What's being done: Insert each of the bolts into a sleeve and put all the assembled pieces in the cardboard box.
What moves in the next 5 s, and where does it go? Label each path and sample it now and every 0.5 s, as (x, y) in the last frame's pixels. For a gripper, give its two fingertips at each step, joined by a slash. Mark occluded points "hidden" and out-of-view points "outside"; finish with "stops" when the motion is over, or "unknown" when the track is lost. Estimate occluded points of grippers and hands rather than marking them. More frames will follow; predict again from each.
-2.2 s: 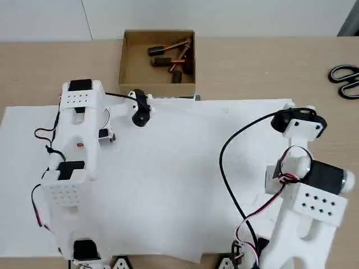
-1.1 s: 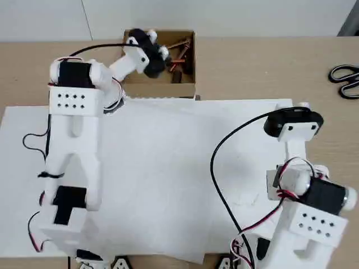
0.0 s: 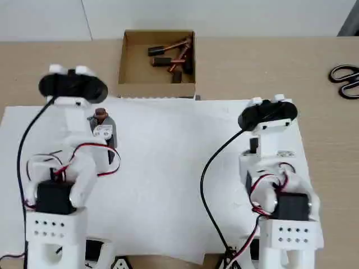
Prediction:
copper bolt: (102, 122) (114, 127) (127, 133) (140, 138) (145, 142) (151, 148) (151, 148) (151, 146) (156, 147) (157, 147) (156, 151)
black sleeve: (254, 145) (225, 154) (196, 162) (168, 170) (169, 174) (171, 173) (172, 171) (173, 170) (173, 170) (171, 173) (171, 173)
left gripper: (94, 117)/(108, 117) (105, 121)/(117, 119) (117, 126)/(127, 121) (128, 131)/(136, 124) (133, 133)/(141, 126) (139, 137)/(148, 132) (139, 137)/(149, 131) (138, 135)/(148, 129) (143, 136)/(153, 130) (144, 135)/(154, 129) (144, 139)/(154, 133)
right gripper: (248, 152)/(260, 151) (220, 160)/(232, 157) (191, 169)/(203, 162) (163, 177)/(174, 168) (165, 180)/(176, 171) (166, 179)/(177, 170) (167, 178)/(178, 169) (168, 176)/(179, 167) (168, 176)/(179, 167) (166, 179)/(177, 170) (166, 179)/(177, 170)

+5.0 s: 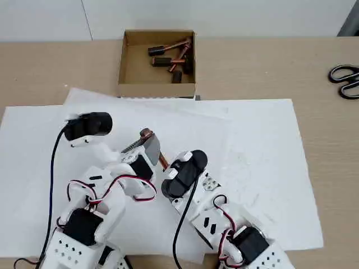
copper bolt: (156, 151) (167, 171) (167, 174) (171, 172) (174, 171) (203, 157) (228, 139) (232, 108) (213, 61) hidden hidden
black sleeve: (171, 173) hidden hidden hidden (174, 170) (203, 157) (228, 141) (232, 112) (213, 64) hidden hidden
left gripper: (144, 139)/(154, 133) (160, 166)/(171, 165) (160, 169)/(172, 169) (144, 152)/(153, 152) (128, 134)/(135, 134) (117, 145)/(122, 145) (108, 154)/(112, 154) (109, 158)/(114, 158) stops
right gripper: (166, 179)/(177, 170) (165, 179)/(177, 170) (165, 179)/(176, 170) (167, 177)/(178, 168) (169, 175)/(181, 166) (197, 160)/(210, 155) (219, 143)/(235, 140) (222, 113)/(238, 110) (206, 71)/(219, 67) (169, 60)/(179, 55) (149, 64)/(168, 48)

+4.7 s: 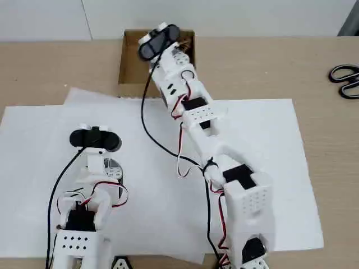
right gripper: (152, 65)/(162, 59) (147, 63)/(171, 41) (171, 68)/(193, 53) (194, 74)/(216, 65) (214, 82)/(234, 78) (221, 98)/(240, 98) (236, 128)/(255, 128) (235, 152)/(252, 151) (238, 160)/(252, 159) stops

